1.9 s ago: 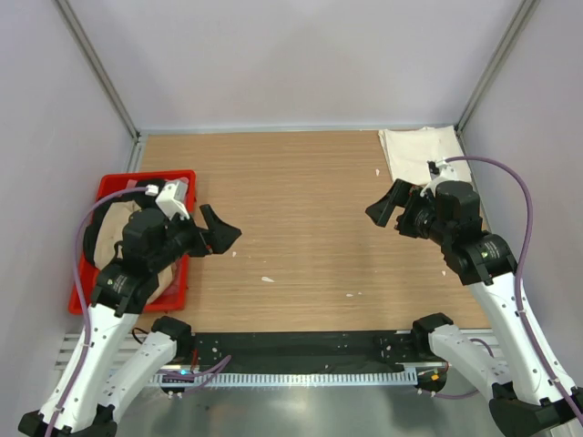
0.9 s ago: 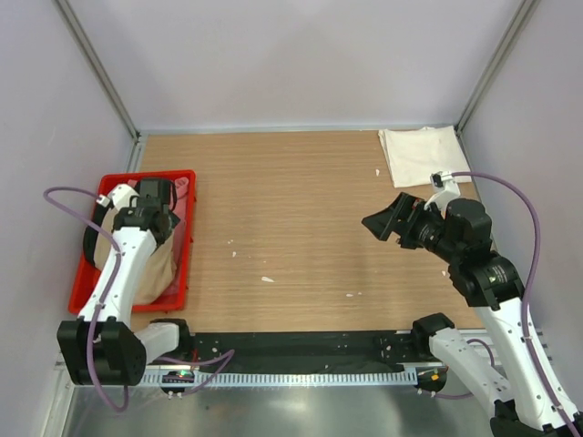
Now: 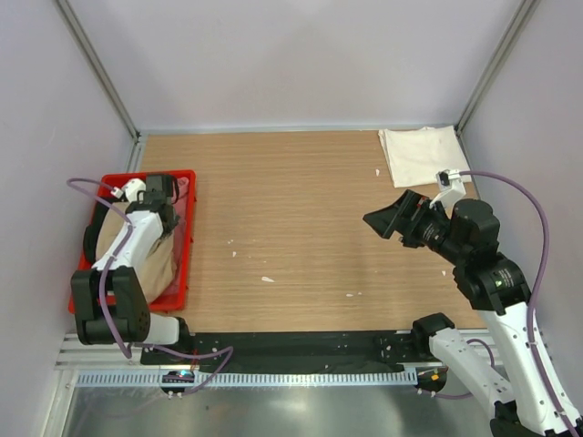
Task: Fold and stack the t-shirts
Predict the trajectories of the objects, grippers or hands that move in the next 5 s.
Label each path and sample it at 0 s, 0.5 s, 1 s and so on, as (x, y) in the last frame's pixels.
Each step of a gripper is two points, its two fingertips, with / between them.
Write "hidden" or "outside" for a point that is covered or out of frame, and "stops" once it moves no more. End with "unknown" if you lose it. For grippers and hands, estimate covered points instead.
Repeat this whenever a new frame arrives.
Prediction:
tan t-shirt: (136, 252) (176, 157) (304, 197) (308, 236) (308, 237) (308, 237) (308, 237) (308, 237) (310, 236) (328, 232) (326, 226)
robot's left gripper: (162, 231)/(164, 229) (157, 97)/(157, 97) (246, 186)/(248, 184) (247, 239)/(267, 231) (260, 244)/(283, 244) (292, 250)/(313, 254) (333, 258)/(348, 264) (260, 228)/(281, 228) (277, 242)/(279, 242) (296, 238)/(296, 238) (274, 219)/(294, 218)
robot's right gripper: (365, 215)/(389, 221) (364, 213)/(385, 221) (369, 217)/(392, 227) (371, 237)/(392, 247) (357, 229)/(372, 234) (367, 242)/(382, 248) (383, 234)/(398, 239) (364, 259)/(378, 264) (360, 266)/(374, 271) (373, 264)/(373, 264) (361, 223)/(361, 223)

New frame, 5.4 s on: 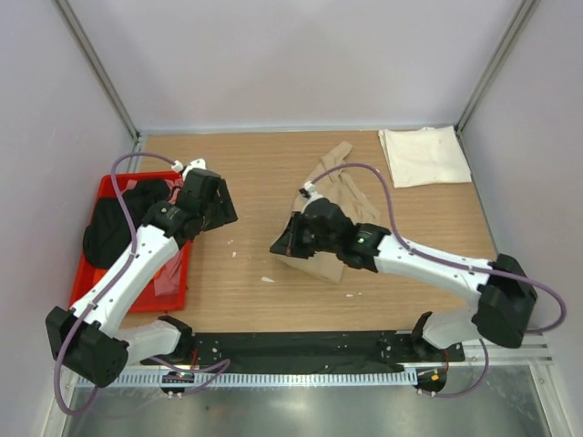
tan t-shirt: (322, 221) (322, 221) (322, 221) (322, 221) (322, 221) (322, 221) (319, 217) (335, 222) (323, 234) (319, 203) (320, 218)
robot's left gripper: (210, 220)/(233, 213) (222, 245)/(243, 240) (254, 265)/(277, 265) (295, 240)/(316, 248) (329, 246)/(345, 259) (340, 251)/(345, 256) (324, 232)/(324, 232) (263, 185)/(263, 185) (207, 205)/(207, 205) (207, 162)/(207, 162) (203, 199)/(203, 199)
robot's right gripper: (273, 248)/(273, 248) (281, 231)/(296, 233) (365, 217)/(377, 224) (370, 218)/(381, 225) (368, 222)/(379, 229) (370, 224)/(376, 228) (377, 224)/(377, 224) (416, 175)/(416, 175) (428, 184)/(428, 184) (412, 145)/(412, 145) (417, 183)/(417, 183)

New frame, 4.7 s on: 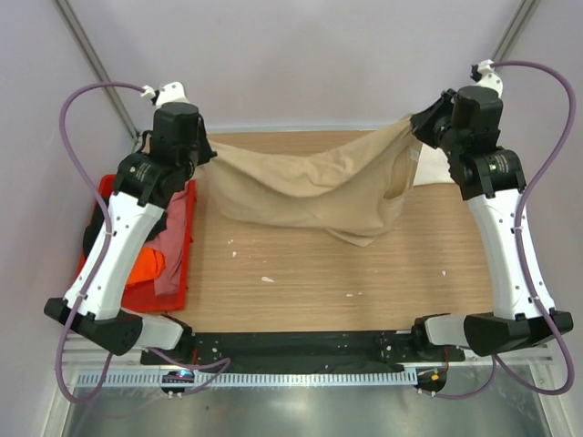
tan t-shirt: (322, 186) (319, 234) (322, 253) (322, 253) (322, 253) (325, 252) (335, 250) stops
robot's left gripper: (204, 143)/(204, 143) (214, 252)/(215, 252) (213, 251)/(231, 243) (225, 250)/(243, 244) stops
robot's right gripper: (416, 118)/(416, 118) (407, 244)/(407, 244) (398, 240)/(409, 249) (390, 216)/(397, 224) (392, 223)/(397, 230) (394, 229)/(395, 229) (412, 218)/(412, 218) (408, 222)/(409, 223) (403, 226)/(408, 231) (406, 224)/(410, 228) (407, 223)/(410, 226)

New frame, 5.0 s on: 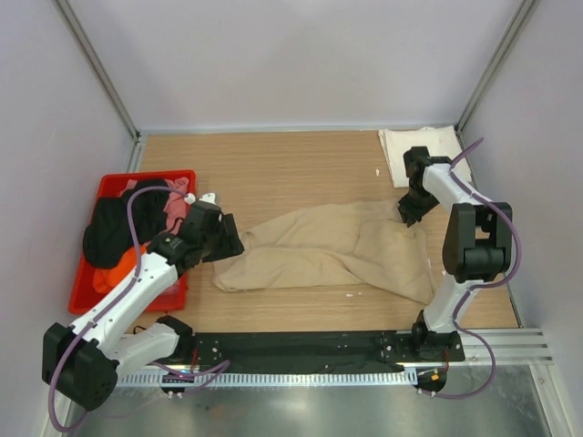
tan t-shirt: (338, 249) (338, 249) (339, 249) (341, 249) (341, 249) (341, 249) (343, 249) (345, 245) (350, 234) (347, 222) (336, 223)
robot's left gripper: (224, 251)/(242, 247) (224, 251)/(242, 247) (221, 249)/(239, 245) (223, 253)/(242, 249) (238, 235)/(255, 233) (245, 178)/(245, 178) (243, 209)/(254, 208) (245, 261)/(254, 260) (259, 238)/(268, 237) (235, 218)/(248, 216) (227, 216)/(243, 215)
robot's right gripper: (407, 223)/(410, 226) (408, 233)/(409, 234) (419, 220)/(419, 220) (431, 227)/(431, 227) (419, 226)/(419, 226) (432, 216)/(432, 216) (430, 226)/(430, 226) (416, 230)/(416, 230) (411, 198)/(411, 198) (415, 198)/(415, 198) (402, 246)/(402, 246)

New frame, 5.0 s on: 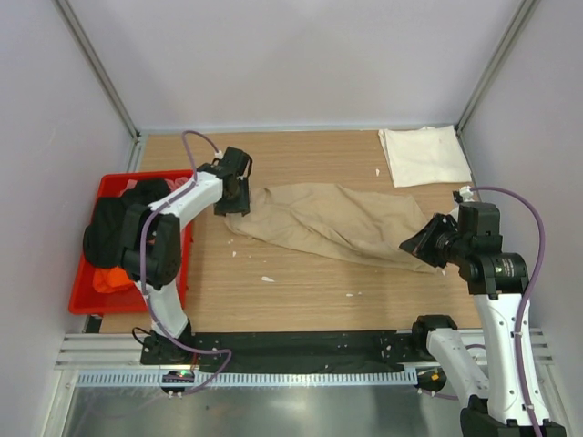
tan t-shirt: (335, 223) (335, 223) (337, 222) (333, 225) (324, 231) (324, 231) (324, 231) (324, 231) (326, 230) (329, 227) (346, 219)
robot's left gripper: (228, 215)/(243, 214) (232, 200)/(244, 199) (242, 203)/(242, 203) (225, 219)/(225, 219) (213, 251)/(227, 247) (221, 253)/(234, 250) (220, 238)/(230, 235) (219, 241)/(232, 238) (222, 255)/(231, 254) (220, 237)/(220, 237) (199, 209)/(199, 209)
robot's right gripper: (402, 246)/(402, 246) (402, 241)/(402, 241) (405, 231)/(405, 231) (437, 222)/(437, 222) (440, 245)/(440, 245) (431, 244)/(431, 244) (428, 244)/(428, 244) (426, 241)/(426, 241) (425, 241)/(425, 241) (432, 230)/(432, 230) (455, 190)/(455, 190)

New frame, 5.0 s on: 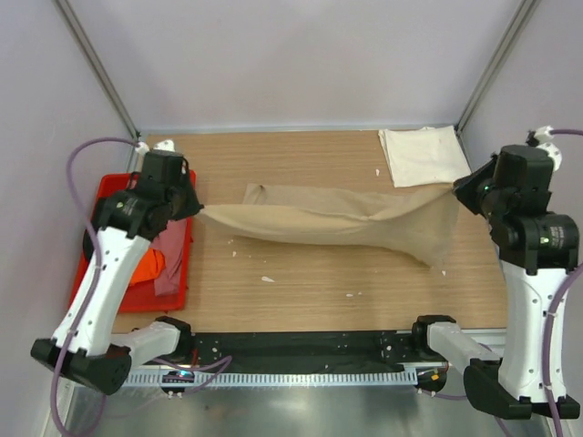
tan t-shirt: (348, 218) (342, 238) (337, 242) (336, 183) (339, 141) (353, 172) (342, 249) (313, 251) (309, 237) (305, 224) (305, 224)
robot's left gripper: (197, 203)/(197, 203) (116, 151)/(116, 151) (154, 142)/(154, 142) (194, 124)/(194, 124) (175, 103)/(175, 103) (124, 124)/(124, 124) (183, 135)/(183, 135) (217, 172)/(217, 172) (212, 154)/(212, 154) (209, 144)/(209, 144) (206, 143)/(206, 143)
robot's right gripper: (459, 183)/(459, 183) outside (527, 117)/(527, 117) (453, 75)/(453, 75) (472, 46)/(472, 46) outside (505, 71)/(505, 71) (389, 135)/(389, 135) (364, 113)/(364, 113) (369, 124)/(369, 124) (388, 138)/(388, 138)

